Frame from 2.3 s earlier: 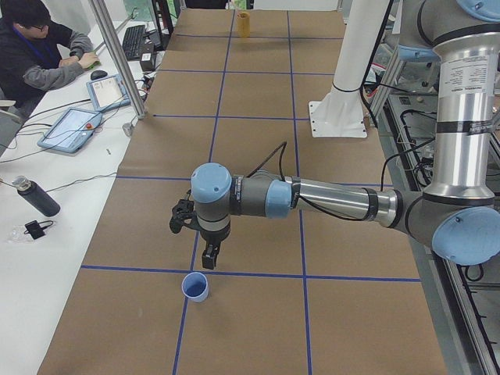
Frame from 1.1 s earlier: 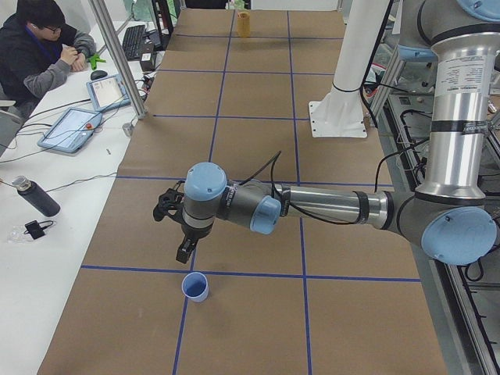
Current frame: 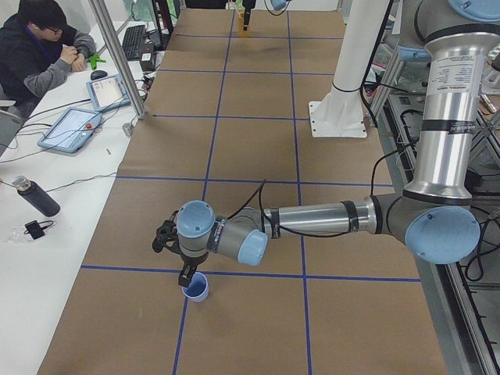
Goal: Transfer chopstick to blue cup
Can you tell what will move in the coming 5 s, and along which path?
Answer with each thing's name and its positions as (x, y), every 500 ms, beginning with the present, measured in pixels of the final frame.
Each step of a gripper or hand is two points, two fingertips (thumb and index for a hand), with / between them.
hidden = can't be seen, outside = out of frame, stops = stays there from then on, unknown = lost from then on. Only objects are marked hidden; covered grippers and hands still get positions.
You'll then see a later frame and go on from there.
blue cup: (195, 287) (195, 287) (195, 287) (194, 278) (191, 248) (189, 216) (203, 176) (222, 147) (242, 118) (251, 106) (252, 108)
robot's left gripper: (187, 280)/(199, 254) (194, 284)/(206, 259) (192, 284)/(204, 263) (202, 281)/(204, 276) (203, 261)/(204, 260) (194, 206)/(195, 205) (212, 142)/(213, 141) (235, 110)/(235, 109) (248, 100)/(248, 99) (252, 104)/(252, 103) (252, 103)/(252, 100)

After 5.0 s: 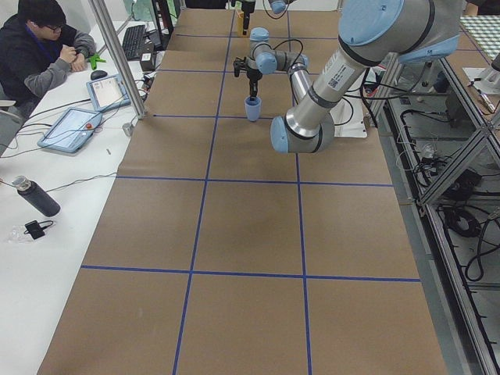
pink chopstick: (241, 19) (241, 19) (241, 19) (241, 19) (241, 19) (241, 19) (241, 19) (241, 19) (241, 18) (240, 13) (238, 7)
robot's left gripper: (252, 102)/(251, 98) (240, 99)/(241, 86) (205, 131)/(213, 117) (170, 191)/(187, 174) (162, 260)/(183, 237) (170, 269)/(190, 245) stops
robot's right gripper: (243, 39)/(243, 33) (242, 39)/(242, 33) (241, 34)/(240, 28) (239, 22)/(238, 15) (236, 13)/(236, 5) (229, 12)/(232, 4) (227, 13)/(230, 7) (230, 14)/(232, 9) (231, 12)/(232, 11) (232, 4)/(232, 3) outside

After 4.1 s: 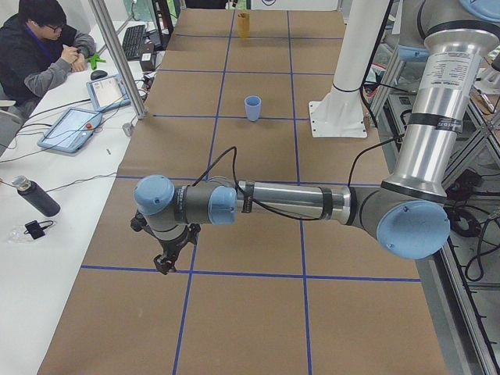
pink chopstick: (241, 18) (239, 12) (238, 6) (235, 12) (230, 27) (225, 43) (231, 60) (239, 77) (245, 86) (246, 92) (247, 95)
hand on the left: (72, 48)/(77, 52) (72, 48)/(77, 52) (72, 48)/(77, 52) (72, 49)/(77, 52) (72, 49)/(78, 52) (73, 49)/(78, 52) (73, 49)/(78, 52) (69, 47)/(75, 49) (49, 37)/(57, 33) (49, 36)/(58, 33) (47, 33)/(55, 29)
robot's left gripper: (174, 270)/(193, 245) (174, 270)/(193, 245) (174, 270)/(193, 245) (175, 270)/(193, 245) (186, 273)/(198, 245) (189, 273)/(200, 245) (190, 274)/(201, 246) stops
robot's right gripper: (232, 11)/(232, 10) (231, 2)/(232, 1) outside outside outside (211, 29)/(212, 29) (220, 51)/(221, 50) (227, 62)/(228, 62) (234, 71)/(235, 70) (238, 77)/(240, 76) (237, 78)/(243, 73)

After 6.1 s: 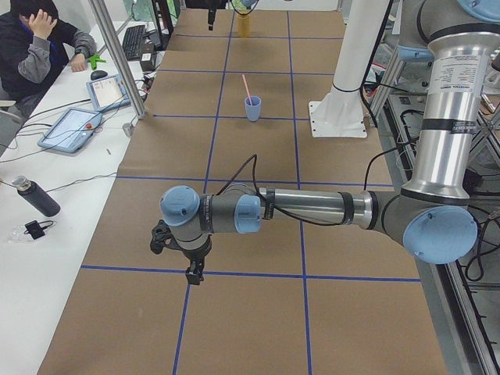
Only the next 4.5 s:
hand on the left: (32, 17)/(41, 10) (33, 18)/(40, 11) (33, 18)/(39, 12) (34, 19)/(39, 14) (35, 21)/(41, 18) (42, 29)/(53, 27) (58, 38)/(66, 38) (74, 47)/(80, 50) stops
robot's right gripper: (210, 33)/(212, 24) (224, 18)/(223, 11) (247, 15)/(245, 8) stops

